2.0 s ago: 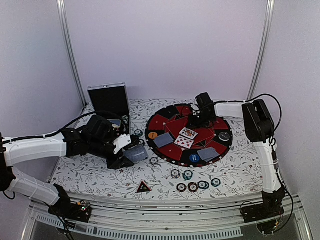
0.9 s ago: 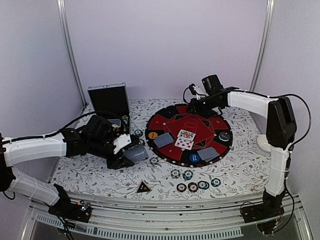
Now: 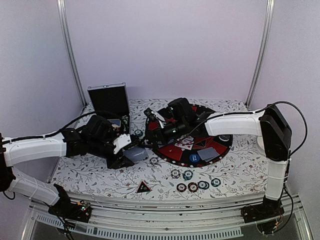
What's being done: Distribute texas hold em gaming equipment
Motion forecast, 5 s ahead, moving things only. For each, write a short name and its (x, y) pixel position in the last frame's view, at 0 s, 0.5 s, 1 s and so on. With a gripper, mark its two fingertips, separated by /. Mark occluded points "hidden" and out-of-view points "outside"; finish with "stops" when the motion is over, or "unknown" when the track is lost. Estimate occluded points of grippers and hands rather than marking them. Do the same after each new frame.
picture playing card: hidden hidden (134, 151) (136, 150) (137, 150) (138, 150) (146, 137) (180, 106) (189, 112) (187, 122) (190, 128)
robot's right gripper: (139, 145)/(148, 139) (137, 149)/(147, 141) (141, 148)/(152, 139) (142, 150)/(150, 142) (145, 147)/(147, 144) (147, 146)/(147, 146) (151, 134)/(151, 134) (187, 103)/(187, 103) (188, 106)/(188, 106) (189, 125)/(189, 125) (194, 131)/(194, 130)

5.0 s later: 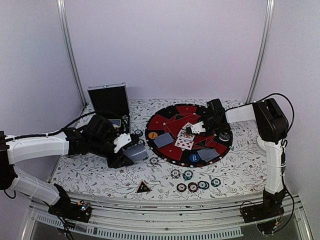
robot's right gripper: (195, 131)/(194, 130) (201, 133)/(198, 126) (195, 92)/(198, 90) (193, 120)/(193, 120) (190, 123)/(190, 123) (185, 121)/(190, 122) (166, 91)/(180, 79) (163, 111)/(174, 99) (141, 143)/(152, 132) (136, 144)/(148, 134) (138, 146)/(150, 135)

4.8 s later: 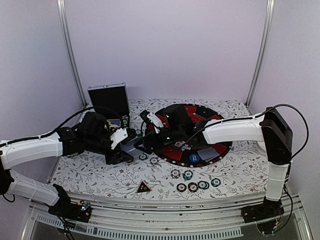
blue-backed playing card: (132, 145) (133, 145) (136, 145) (138, 145) (141, 135) (175, 107) (192, 114) (192, 119) (191, 122) (191, 122) hidden
robot's right gripper: (136, 146)/(148, 135) (140, 144)/(154, 132) (145, 142)/(149, 138) (147, 141)/(147, 141) (151, 131)/(151, 131) (186, 105)/(186, 105) (199, 113)/(199, 113) (198, 122)/(198, 122) (197, 119)/(201, 121) (193, 99)/(207, 97) (145, 141)/(152, 129)

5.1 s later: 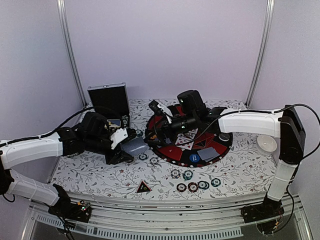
blue-backed card deck: (134, 147) (134, 147) (134, 147) (134, 147) (134, 147) (134, 147) (134, 147) (134, 148) (134, 148) (130, 152) (124, 158)
blue-backed playing card: hidden (133, 145) (136, 142) (140, 139) (146, 134) (172, 118) (192, 106) (193, 110) (194, 113) stops
robot's right gripper: (145, 141)/(152, 130) (139, 146)/(149, 135) (142, 142)/(150, 132) (145, 141)/(145, 140) (149, 132)/(149, 131) (198, 91)/(198, 91) (196, 110)/(196, 111) (201, 113)/(201, 114) (198, 113)/(199, 114) (196, 109)/(203, 113) (204, 96)/(218, 98)

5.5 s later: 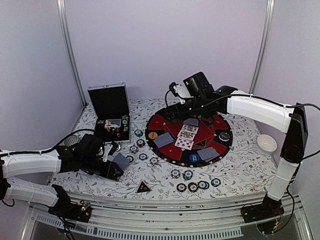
blue-backed card deck: (118, 163) (115, 172) (115, 174) stops
black and red triangular marker: (143, 187) (143, 187) (143, 187) (143, 187) (143, 187) (143, 187) hidden hidden hidden (168, 151) (168, 151)
robot's left gripper: (116, 171)/(123, 173) (107, 176)/(119, 177) (100, 170)/(116, 170) (96, 165)/(112, 164) (97, 166)/(113, 165) (97, 164)/(113, 164) (97, 164)/(113, 163) (97, 164)/(113, 164) (97, 163)/(113, 163) (92, 137)/(109, 139) (65, 119)/(83, 114)
robot's right gripper: (166, 116)/(183, 110) (143, 166)/(159, 152) (136, 187)/(151, 172) (136, 195)/(150, 181) (137, 191)/(147, 182) (140, 190)/(150, 180) (147, 157)/(158, 150) (162, 153)/(172, 147) (158, 155)/(173, 146) (174, 116)/(191, 110) (244, 112)/(259, 115)

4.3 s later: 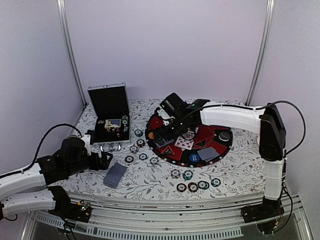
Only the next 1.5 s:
robot's left gripper: (95, 154)/(112, 156) (75, 119)/(93, 116) (63, 130)/(81, 127) (69, 124)/(87, 124)
robot's right gripper: (156, 140)/(173, 132) (229, 104)/(245, 105) (244, 128)/(260, 129) (241, 127)/(257, 126)

